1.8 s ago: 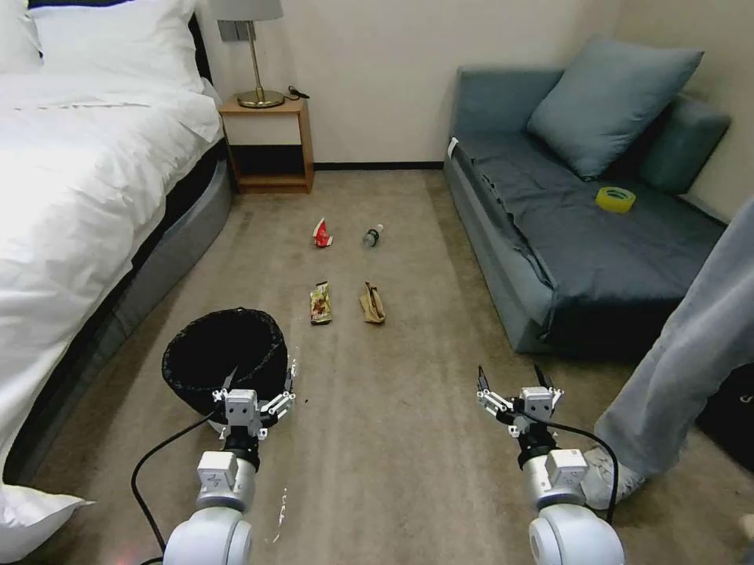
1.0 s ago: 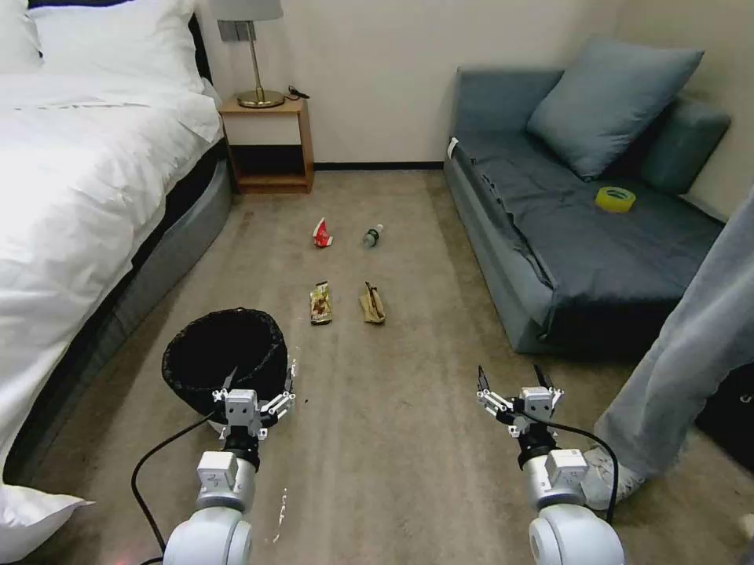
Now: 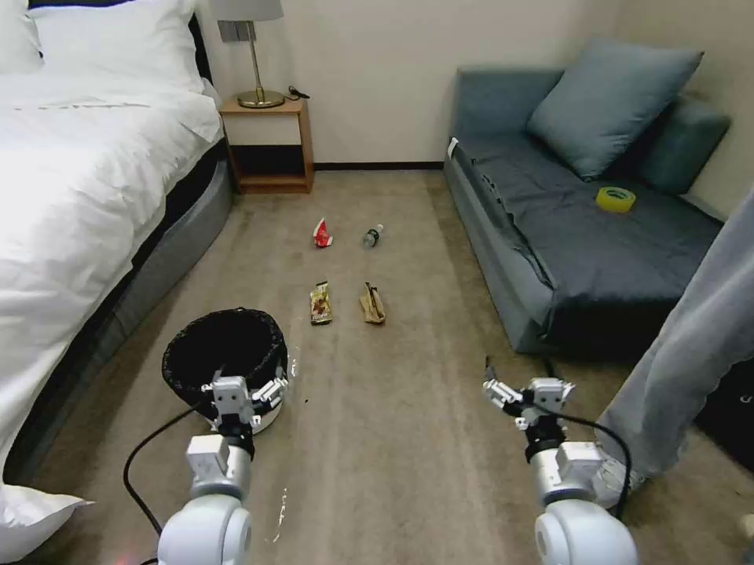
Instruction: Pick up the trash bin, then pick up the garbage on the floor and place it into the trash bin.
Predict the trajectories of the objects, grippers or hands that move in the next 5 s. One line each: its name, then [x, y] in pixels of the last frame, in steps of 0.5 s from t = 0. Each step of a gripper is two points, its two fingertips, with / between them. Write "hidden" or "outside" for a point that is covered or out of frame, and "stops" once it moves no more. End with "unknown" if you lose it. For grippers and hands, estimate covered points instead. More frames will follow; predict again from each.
trash bin with black liner: [226, 372] [226, 372] [226, 372] [226, 372] [226, 372] [226, 372] [226, 372] [226, 372] [224, 362] [215, 362] [204, 362]
robot's left gripper: [225, 367]/[280, 362] [175, 369]/[233, 355] [116, 367]/[173, 346] [132, 360]/[180, 337] [144, 381]/[187, 355] [150, 384]/[191, 357] [161, 386]/[193, 363] [175, 380]/[186, 372] [174, 375]/[175, 374] [151, 363]/[152, 363] [141, 372]/[142, 372]
robot's right gripper: [547, 361]/[491, 361] [589, 349]/[524, 339] [580, 351]/[517, 342] [580, 350]/[517, 341] [577, 347]/[515, 338] [575, 348]/[514, 338] [574, 347]/[513, 337] [574, 346]/[514, 336] [574, 342]/[514, 331] [584, 323]/[523, 313] [559, 318]/[501, 314]

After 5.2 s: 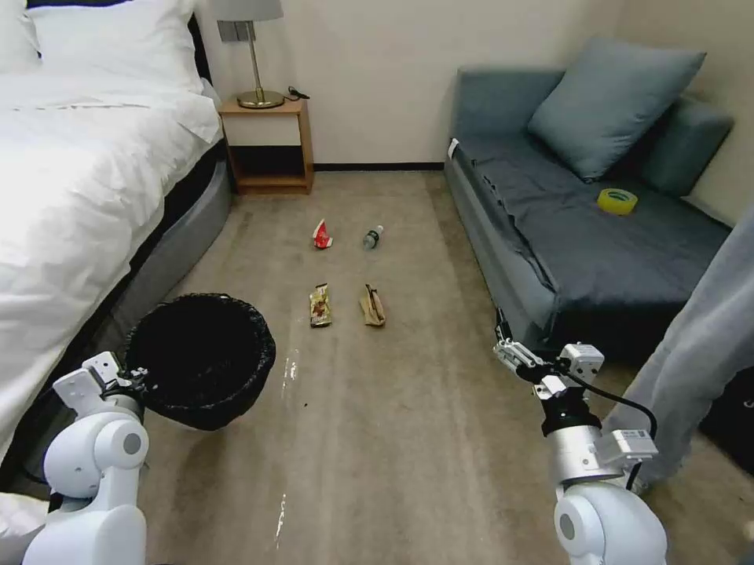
trash bin with black liner: [200, 360] [194, 356] [191, 357] [189, 356] [187, 356] [186, 358] [185, 360] [185, 367] [183, 368] stops
brown paper bag: [372, 307] [372, 339] [372, 386] [371, 428] [371, 444] [371, 450] [371, 456] stops
gold and brown snack wrapper: [319, 306] [315, 336] [307, 383] [301, 423] [298, 439] [297, 445] [296, 451] stops
small plastic bottle with green label: [372, 239] [373, 257] [372, 284] [371, 307] [370, 317] [370, 320] stops
robot's left gripper: [136, 371]/[138, 371] [133, 370]/[134, 369] [127, 368]/[129, 367] [127, 368]/[129, 367] [126, 367]/[127, 367] [123, 368]/[124, 367] [122, 371]/[123, 370] [123, 379]/[124, 379] [119, 379]/[121, 378] [110, 385]/[111, 384] [113, 383]/[115, 383]
robot's right gripper: [558, 318]/[500, 314] [557, 318]/[499, 314] [552, 319]/[494, 316] [546, 318]/[488, 317] [532, 318]/[475, 319] [517, 317]/[462, 317] [427, 364]/[383, 357] [395, 417]/[355, 423] [397, 431]/[360, 444] [401, 439]/[367, 456] [389, 450]/[370, 460]

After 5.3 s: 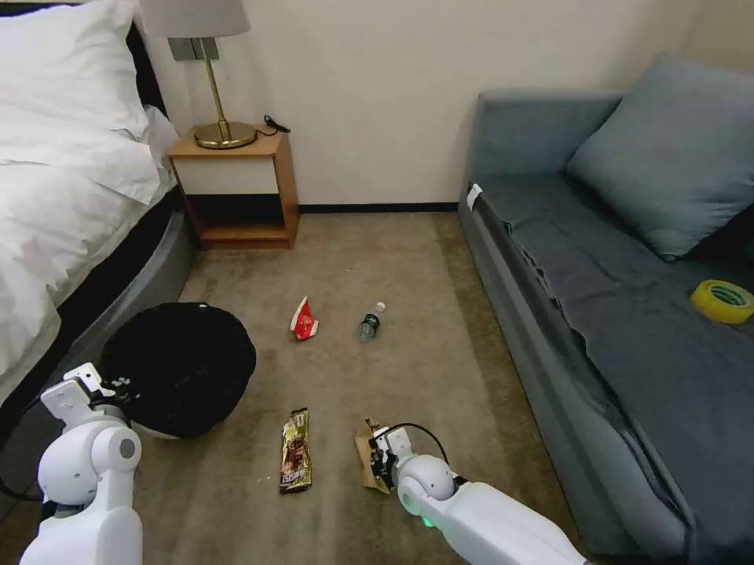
trash bin with black liner: [178, 370] [177, 371] [185, 371] [198, 371] [205, 373] [198, 374] [185, 374] [179, 371] stops
brown paper bag: [375, 458] [373, 454] [272, 377] [208, 355] [202, 379] [199, 393] [182, 394] [175, 392] stops
gold and brown snack wrapper: [296, 452] [296, 452] [296, 452] [296, 452] [296, 452] [296, 452] [296, 452] [296, 452] [295, 454] [290, 484] [288, 494]
small plastic bottle with green label: [370, 324] [370, 324] [370, 324] [370, 324] [370, 324] [370, 324] [370, 324] [370, 324] [370, 325] [370, 340] [369, 345]
robot's left gripper: [114, 382]/[115, 381] [113, 383]/[114, 382] [123, 381]/[124, 381] [136, 381]/[137, 380] [144, 382]/[145, 381] [137, 383]/[138, 383] [122, 386]/[123, 386] [113, 386]/[114, 386] stops
robot's right gripper: [383, 452]/[375, 456] [377, 452]/[376, 452] [310, 339]/[309, 339] [208, 367]/[208, 367] [209, 359]/[201, 363] [235, 330]/[198, 347] [367, 217]/[314, 228] [508, 300]/[445, 309] [488, 318]/[427, 327] [483, 319]/[423, 328] [450, 309]/[397, 315]

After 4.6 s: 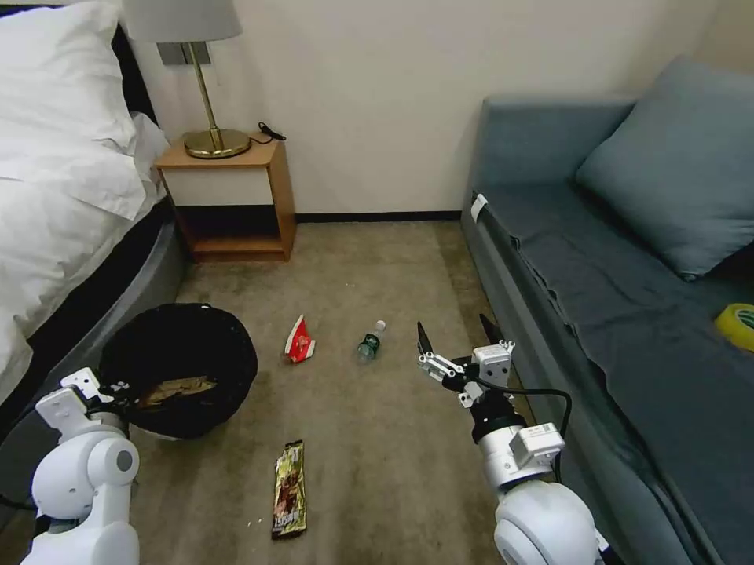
trash bin with black liner: [179, 371] [176, 373] [168, 380] [158, 388] [153, 391] [149, 394] [148, 397] [149, 397] stops
brown paper bag: [177, 390] [175, 392] [167, 399] [158, 408] stops
robot's left gripper: [114, 385]/[115, 384] [111, 386]/[112, 385] [103, 398]/[104, 397] [91, 407]/[92, 406] [80, 417]/[81, 416] [78, 416]/[79, 415] [80, 417]/[82, 416] stops
robot's right gripper: [481, 319]/[421, 328] [433, 308]/[383, 312] [351, 353]/[307, 363] [328, 426]/[289, 448] [310, 455]/[272, 483] [309, 467]/[272, 496] [310, 472]/[275, 503] [307, 478]/[275, 505] [311, 481]/[282, 509] [308, 486]/[287, 506] [302, 492]/[298, 496]

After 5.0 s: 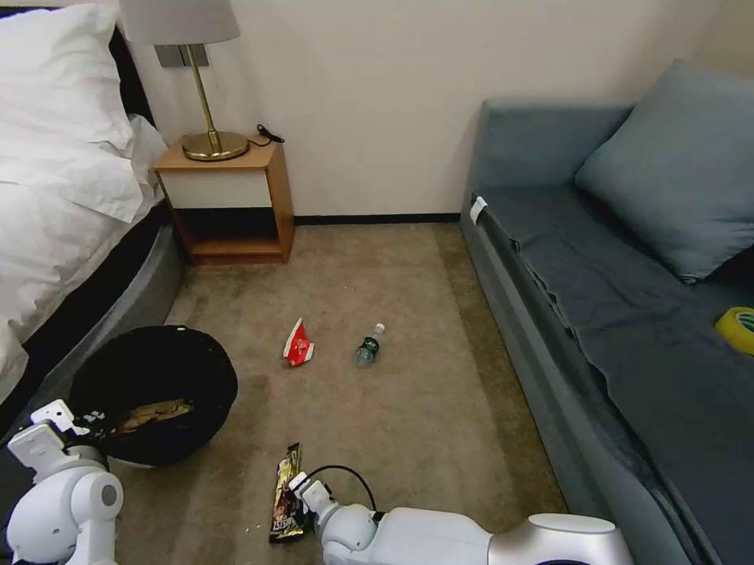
trash bin with black liner: [154, 395] [155, 395] [157, 394] [174, 392] [185, 390] [181, 388] [177, 385] [171, 382] [166, 379] stops
brown paper bag: [155, 413] [155, 413] [157, 412] [172, 410] [180, 408] [176, 406] [171, 404] [166, 402] [160, 400] stops
gold and brown snack wrapper: [287, 494] [290, 487] [286, 436] [254, 321] [159, 372] [177, 380] [191, 387] [187, 384] [183, 382] stops
small plastic bottle with green label: [369, 346] [369, 346] [369, 346] [369, 346] [369, 346] [369, 346] [369, 346] [369, 348] [370, 349] [370, 370] [370, 395]
robot's left gripper: [85, 415]/[87, 414] [86, 415]/[88, 414] [87, 413]/[88, 412] [108, 409]/[110, 408] [119, 405]/[120, 404] [117, 403]/[118, 402] [111, 401]/[112, 400] [102, 398]/[103, 397] [98, 397]/[100, 396] stops
robot's right gripper: [302, 492]/[298, 496] [296, 482]/[296, 482] [291, 425]/[291, 425] [263, 320]/[263, 320] [177, 375]/[173, 377] [232, 329]/[201, 346] [421, 209]/[366, 231] [540, 269]/[468, 279] [515, 307]/[446, 316] [502, 311]/[436, 320] [495, 309]/[431, 319]

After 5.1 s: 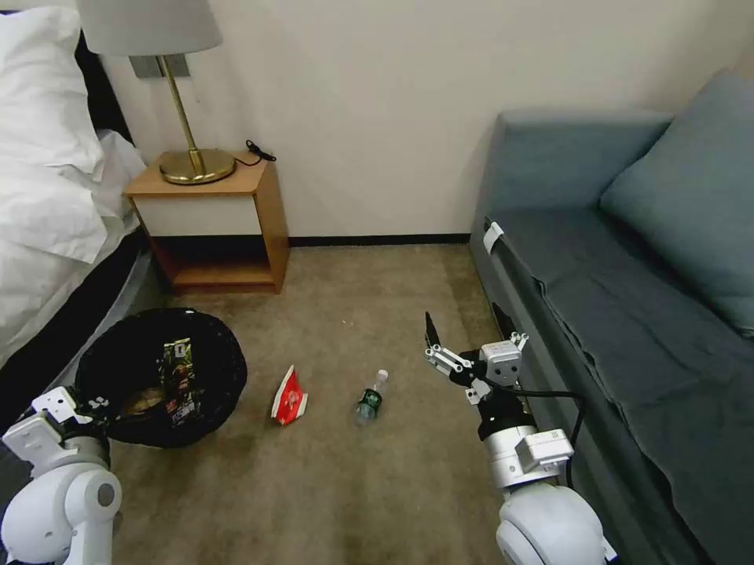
trash bin with black liner: [161, 377] [163, 379] [162, 379] [164, 381] [163, 383] [163, 386] [161, 386] [159, 385] [161, 385] [167, 385] [177, 385]
brown paper bag: [155, 398] [157, 400] [156, 400] [158, 402] [157, 404] [157, 406] [155, 406] [153, 405] [154, 405] [161, 404] [171, 404]
small plastic bottle with green label: [370, 400] [371, 434] [371, 446] [371, 451] [371, 451] [371, 451] [371, 451] [370, 451] [365, 435] [324, 360] [249, 301]
robot's left gripper: [93, 398]/[94, 397] [94, 399]/[95, 398] [91, 400]/[93, 399] [98, 401]/[99, 400] [96, 406]/[97, 405] [96, 406]/[97, 405] [92, 406]/[93, 406] [91, 406]/[93, 405] [93, 406]/[95, 405] [100, 404]/[101, 403] [115, 402]/[116, 401]
robot's right gripper: [494, 309]/[430, 319] [488, 308]/[425, 319] [457, 298]/[399, 306] [392, 337]/[348, 342] [398, 400]/[359, 412] [392, 421]/[355, 436] [398, 433]/[363, 450] [392, 437]/[363, 453] [382, 440]/[371, 446] [338, 363]/[331, 365] [221, 317]/[211, 321]

